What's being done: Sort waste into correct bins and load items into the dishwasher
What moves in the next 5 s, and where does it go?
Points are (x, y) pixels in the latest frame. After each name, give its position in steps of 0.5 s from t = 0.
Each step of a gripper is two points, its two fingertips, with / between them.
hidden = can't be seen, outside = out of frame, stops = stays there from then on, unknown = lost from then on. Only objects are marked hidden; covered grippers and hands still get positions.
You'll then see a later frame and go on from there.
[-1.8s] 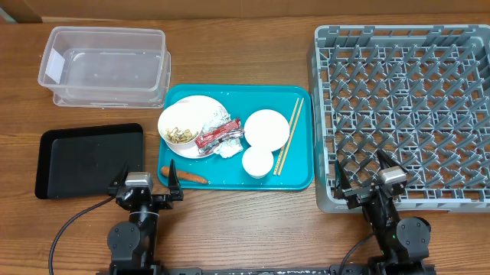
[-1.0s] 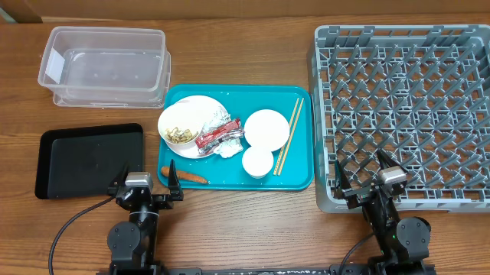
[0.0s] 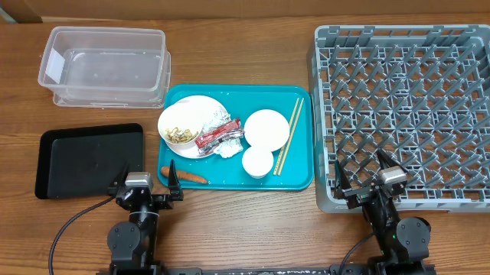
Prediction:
red wrapper: (219, 135) (219, 135) (219, 135) (219, 135) (219, 135) (219, 135) (219, 135) (219, 133) (219, 121) (176, 61) (137, 46)
crumpled white napkin: (228, 146) (228, 146) (228, 146) (228, 146) (228, 146) (228, 146) (228, 146) (229, 143) (228, 130) (191, 76) (152, 50)
robot's left gripper: (131, 162)/(172, 161) (132, 163)/(173, 161) (130, 161)/(172, 159) (140, 161)/(181, 156) (149, 140)/(188, 134) (196, 125)/(232, 134) (204, 134)/(230, 143) (217, 142)/(218, 142) (217, 126)/(217, 126) (181, 75)/(181, 75) (127, 48)/(128, 48)
robot's right gripper: (337, 161)/(378, 151) (339, 161)/(379, 152) (352, 158)/(393, 156) (350, 149)/(392, 152) stops

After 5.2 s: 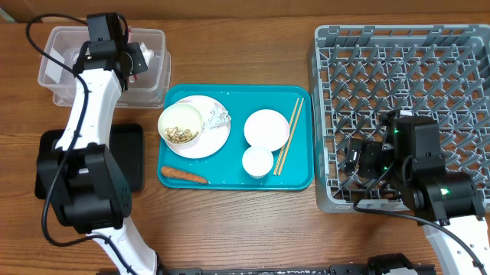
red wrapper: (130, 60) (113, 73) (113, 73) (113, 73) (113, 73) (113, 73) (113, 73) hidden (113, 73) stops
crumpled white napkin: (142, 54) (132, 70) (132, 70) (132, 70) (132, 70) (132, 70) (132, 70) hidden (132, 70) hidden (130, 71)
crumpled white paper: (217, 119) (217, 119) (217, 119) hidden hidden hidden hidden (154, 63) (134, 60) hidden (145, 69)
robot's left gripper: (125, 63)/(133, 60) (132, 54)/(155, 47) (205, 101)/(228, 102) (216, 120)/(232, 122) (220, 120)/(228, 121) (224, 121)/(224, 121) (216, 95)/(217, 95) (142, 36)/(142, 36) (124, 47)/(138, 44) (163, 74)/(181, 71) (199, 117)/(213, 113)

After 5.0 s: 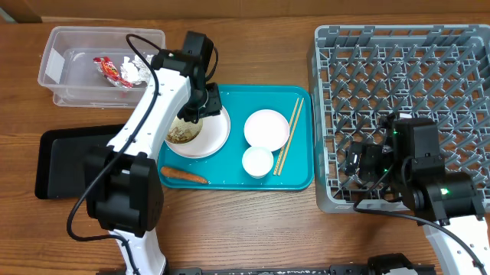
white bowl: (180, 125) (180, 125) (181, 131) (168, 123) (139, 127) (132, 143) (128, 140) (126, 137) (126, 135) (126, 134) (136, 123)
rice and food scraps: (180, 133) (180, 133) (182, 140) (169, 131) (136, 133) (118, 158) (124, 164) stops
robot's left gripper: (199, 117)/(213, 113) (198, 128)/(209, 125) (202, 129)/(202, 129) (192, 114)/(193, 114) (152, 114)/(152, 113) (135, 130)/(135, 129) (122, 130)/(122, 130) (120, 128)/(120, 128) (117, 124)/(117, 124) (116, 123)/(116, 123) (135, 113)/(135, 113)

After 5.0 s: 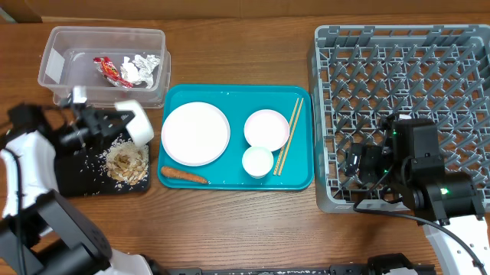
white bowl: (136, 123) (184, 126) (199, 133) (200, 135) (200, 135) hidden (200, 135) stops
white cup: (257, 162) (257, 162) (257, 162) (257, 162) (257, 162) (254, 164) (250, 113) (257, 98) (274, 106) (282, 111) (282, 111)
robot's left gripper: (135, 113)/(135, 113) (209, 124)/(209, 124) (215, 136)/(218, 136) (213, 121)/(235, 121) (234, 150)/(255, 154) (241, 164)/(241, 164) (231, 111)/(231, 111) (241, 102)/(241, 102) (260, 112)/(260, 112) (265, 114)/(266, 114) (266, 114)/(266, 114)
robot's right gripper: (347, 154)/(389, 158) (347, 152)/(389, 156) (347, 152)/(389, 156) (347, 146)/(388, 150) (347, 147)/(389, 151) (347, 149)/(389, 153) (358, 119)/(401, 128) (286, 125)/(298, 102) (287, 134)/(287, 108) (288, 132)/(287, 110) (288, 128)/(287, 109)

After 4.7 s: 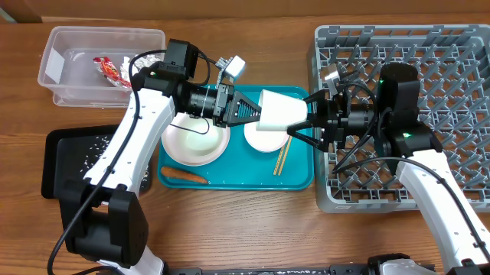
white cup: (282, 111) (282, 111) (282, 111) (281, 111) (282, 110) (300, 106) (385, 110) (473, 147) (476, 157) stops
robot's left gripper: (265, 114)/(266, 114) (266, 114)/(266, 114) (266, 114)/(266, 114) (266, 114)/(266, 114) (261, 118)/(266, 113) (201, 126)/(218, 118) (120, 138)/(140, 127) (107, 143)/(128, 130) (107, 144)/(128, 131) stops
robot's right gripper: (288, 131)/(287, 110) (288, 131)/(287, 107) (288, 130)/(287, 104) (286, 126)/(286, 105) (286, 125)/(286, 106) (291, 115)/(305, 110) (396, 108)/(422, 117) (485, 139)/outside (475, 142)/outside (456, 107)/(479, 136) (304, 96)/(337, 97)

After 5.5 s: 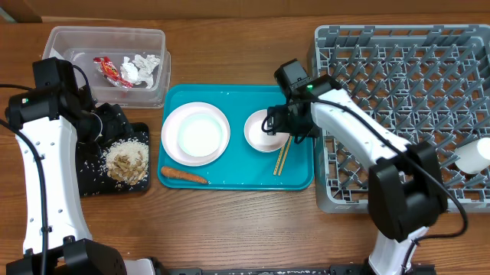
pale pink bowl: (266, 131) (266, 131) (266, 128) (302, 83) hidden hidden hidden hidden hidden hidden hidden
robot's right gripper: (273, 130)/(301, 131) (280, 132)/(292, 133) (287, 134)/(287, 134) (322, 73)/(322, 73) (466, 48)/(466, 48) outside outside outside outside outside outside

